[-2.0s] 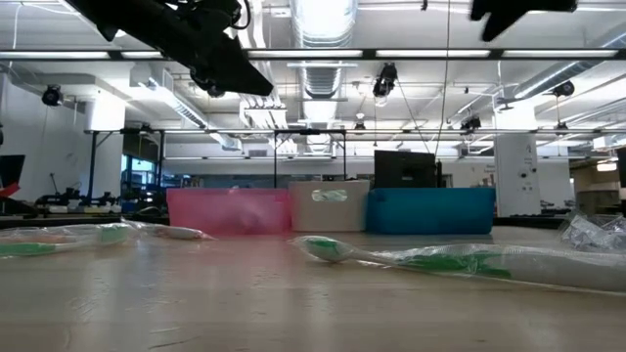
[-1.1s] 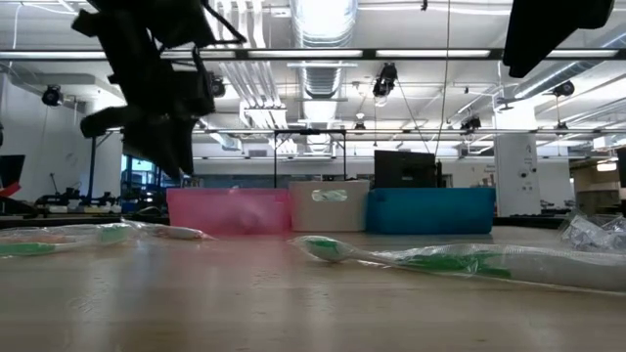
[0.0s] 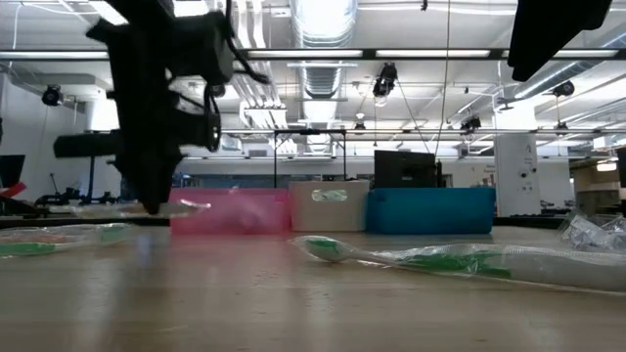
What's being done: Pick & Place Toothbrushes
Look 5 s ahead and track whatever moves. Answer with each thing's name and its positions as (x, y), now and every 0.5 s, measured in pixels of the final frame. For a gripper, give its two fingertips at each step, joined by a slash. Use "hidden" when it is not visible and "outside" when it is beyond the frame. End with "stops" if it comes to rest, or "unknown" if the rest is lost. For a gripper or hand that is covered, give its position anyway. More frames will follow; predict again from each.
wrapped red toothbrush: (132, 209) (173, 122) (255, 96) (305, 80) (323, 58) (340, 35) (357, 24) (398, 106) (416, 153) hidden hidden
robot's left gripper: (157, 214)/(154, 215) (185, 117)/(182, 118) (252, 83)/(249, 87) (307, 76)/(305, 80) (332, 18)/(330, 23) (343, 1)/(341, 5) outside (325, 3)/(325, 26) (289, 26)/(285, 16) (261, 22)/(257, 10) (246, 52)/(240, 42)
robot's right gripper: (516, 69)/(521, 81) (481, 66)/(488, 70) (454, 60)/(462, 62) (389, 30)/(395, 37) outside outside/(323, 8) (324, 16)/(325, 18) (380, 112)/(380, 113) (395, 164)/(396, 164) (404, 197)/(407, 197) (397, 170)/(409, 173)

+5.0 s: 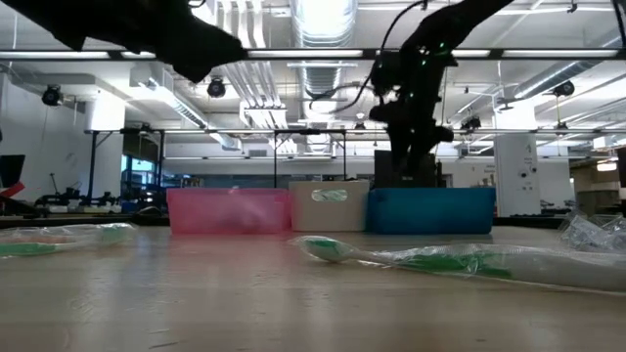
wrapped green toothbrush: (469, 263) (469, 263) (469, 263) (469, 263) (469, 263) (468, 261) (393, 233) (357, 114) (351, 138) (345, 162) (337, 178)
robot's left gripper: (246, 52)/(240, 42) (181, 128)/(178, 121) (171, 138)/(168, 130) (166, 142)/(164, 135) (164, 144)/(161, 137) (163, 145)/(160, 139) (163, 145)/(160, 139) (164, 144)/(161, 138) (170, 141)/(168, 135) stops
robot's right gripper: (397, 170)/(409, 173) (399, 87)/(409, 96) (415, 34)/(416, 47) (469, 56)/(462, 70) (492, 153)/(475, 170) (487, 289)/(478, 278) (421, 243)/(422, 243) (367, 119)/(368, 120) (351, 121)/(352, 121) (340, 147)/(341, 148) (341, 183)/(342, 183)

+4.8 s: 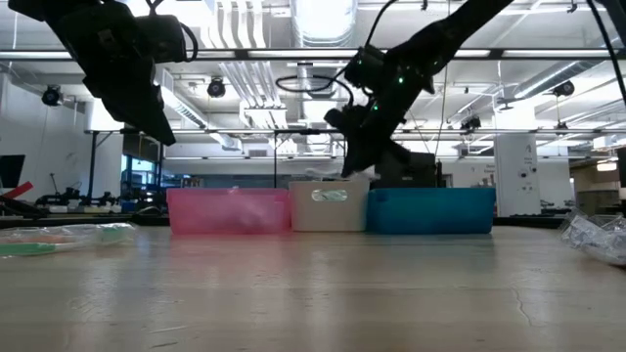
wrapped grey toothbrush: (606, 235) (606, 235) (606, 235) (606, 235) (606, 235) (606, 235) (606, 235) (605, 235) (617, 244) (554, 206) (469, 156)
wrapped dark toothbrush: (603, 243) (603, 243) (603, 243) (603, 243) (603, 243) (603, 243) (603, 243) (601, 244) hidden hidden (475, 188)
robot's left gripper: (170, 141)/(168, 135) (170, 141)/(168, 135) (169, 142)/(167, 136) (167, 143)/(164, 137) (167, 143)/(165, 137) (168, 142)/(166, 136) (168, 142)/(166, 136) (169, 142)/(167, 136) (169, 142)/(167, 136) (169, 142)/(167, 136) (197, 109)/(195, 96)
robot's right gripper: (344, 175)/(345, 175) (334, 181)/(336, 182) (331, 171)/(345, 177) (368, 125)/(378, 132) (515, 77)/(488, 86) (573, 137)/(541, 136) outside/(573, 177) outside/(602, 248) outside/(611, 273) (609, 220)/(607, 220) (486, 161)/(485, 160)

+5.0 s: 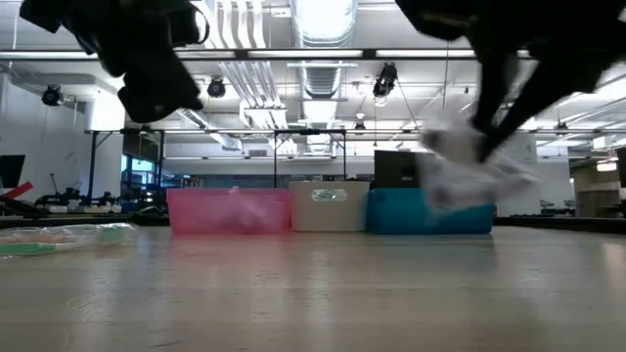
wrapped grey toothbrush: (469, 156) (453, 187) (378, 148) (313, 112) (290, 87) (275, 70) (274, 73) (273, 76) (258, 110) (241, 166) (245, 199)
wrapped dark toothbrush: (475, 188) (476, 233) (468, 245) (461, 255) stops
robot's left gripper: (197, 109)/(195, 96) (222, 130)/(220, 114) (246, 132)/(244, 114) (273, 79)/(272, 54) (271, 92)/(272, 65) (283, 83)/(284, 32) (283, 70)/(283, 59) (294, 59)/(294, 54) (260, 137)/(261, 135) (229, 179)/(231, 178) (230, 201)/(240, 198)
robot's right gripper: (486, 161)/(485, 160) (461, 190)/(460, 189) (386, 184)/(386, 183) (319, 105)/(318, 105) (312, 93)/(312, 93) (287, 73)/(287, 73) (286, 71)/(286, 70) (321, 76)/(314, 53) (387, 120)/(386, 103) (406, 128)/(408, 120) (425, 130)/(426, 127)

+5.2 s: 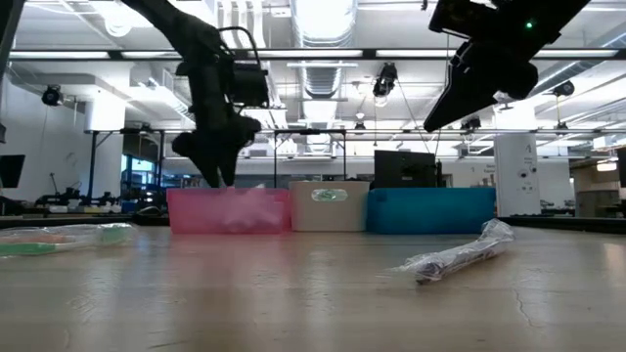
wrapped orange toothbrush: (35, 239) (35, 239) (35, 239) (35, 239) (32, 239) (29, 238) (36, 229) (84, 188) (143, 166) (230, 110) (279, 60)
robot's left gripper: (216, 191)/(229, 188) (178, 155)/(191, 148) (96, 175)/(109, 168) (72, 225)/(89, 220) (62, 249)/(80, 242) (61, 250)/(67, 248) (77, 231)/(77, 231) (141, 180)/(141, 180) (197, 149)/(197, 148) (265, 78)/(265, 77) (287, 18)/(287, 18)
robot's right gripper: (427, 130)/(427, 128) (420, 124)/(420, 123) (418, 123)/(418, 121) (416, 120)/(415, 119) (413, 118)/(413, 117) (413, 118)/(413, 117) (413, 119)/(413, 117) (413, 118)/(413, 117) (412, 118)/(412, 117) (407, 116)/(405, 117) (376, 66)/(375, 75)

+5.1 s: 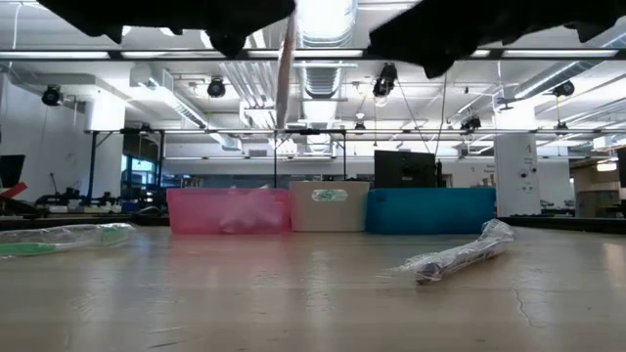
wrapped orange toothbrush: (287, 51) (336, 32) (366, 32) (383, 44) (397, 64) (404, 117) (411, 170) hidden hidden hidden hidden
robot's left gripper: (292, 10)/(292, 9) outside outside outside (319, 25)/(321, 13) (307, 56)/(309, 43) (303, 68)/(306, 53) (303, 68)/(305, 53) (303, 68)/(305, 53) (303, 68)/(305, 53) (301, 73)/(305, 55)
robot's right gripper: (371, 46)/(369, 57) (361, 8)/(359, 23) (355, 21)/(355, 32) (355, 40)/(355, 41) (398, 84)/(398, 85) (418, 156)/(419, 156) (420, 193)/(421, 193) (408, 190)/(416, 191) (402, 152)/(416, 156) (403, 112)/(412, 119) (407, 91)/(408, 99)

